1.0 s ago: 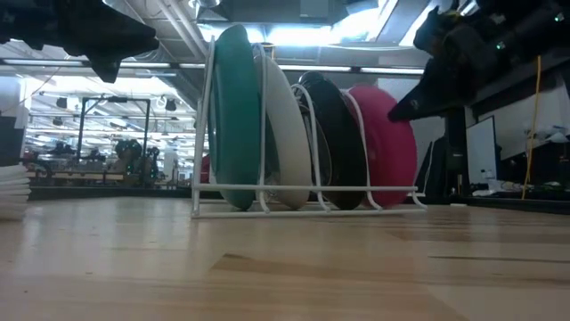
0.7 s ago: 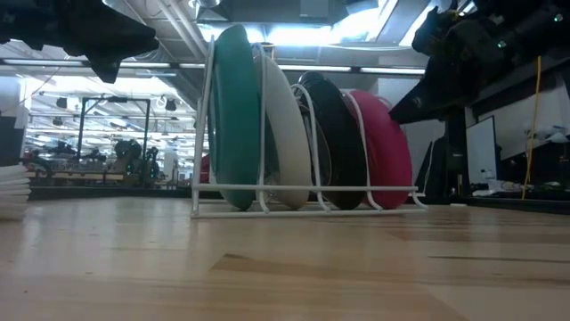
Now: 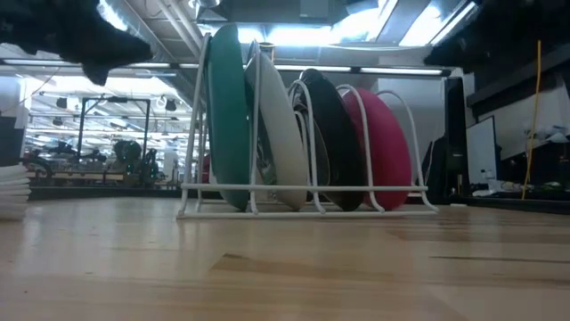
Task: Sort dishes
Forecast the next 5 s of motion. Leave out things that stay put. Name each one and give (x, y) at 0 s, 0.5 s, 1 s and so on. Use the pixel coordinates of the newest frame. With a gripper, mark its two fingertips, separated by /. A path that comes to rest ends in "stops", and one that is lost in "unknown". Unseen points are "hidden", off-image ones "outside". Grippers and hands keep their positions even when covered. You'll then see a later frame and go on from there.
robot's left gripper: (153, 53)/(150, 46) (147, 85)/(146, 80) (144, 97)/(144, 93) (145, 94)/(146, 91) (150, 106)/(153, 104) (150, 59)/(152, 55) (144, 74)/(146, 71) (144, 90)/(146, 87) stops
robot's right gripper: (430, 44)/(425, 52) (469, 84)/(463, 86) (483, 108)/(474, 112) (498, 96)/(482, 99) (497, 96)/(482, 99) (498, 96)/(482, 99) (497, 97)/(481, 99) (492, 99)/(477, 99) stops

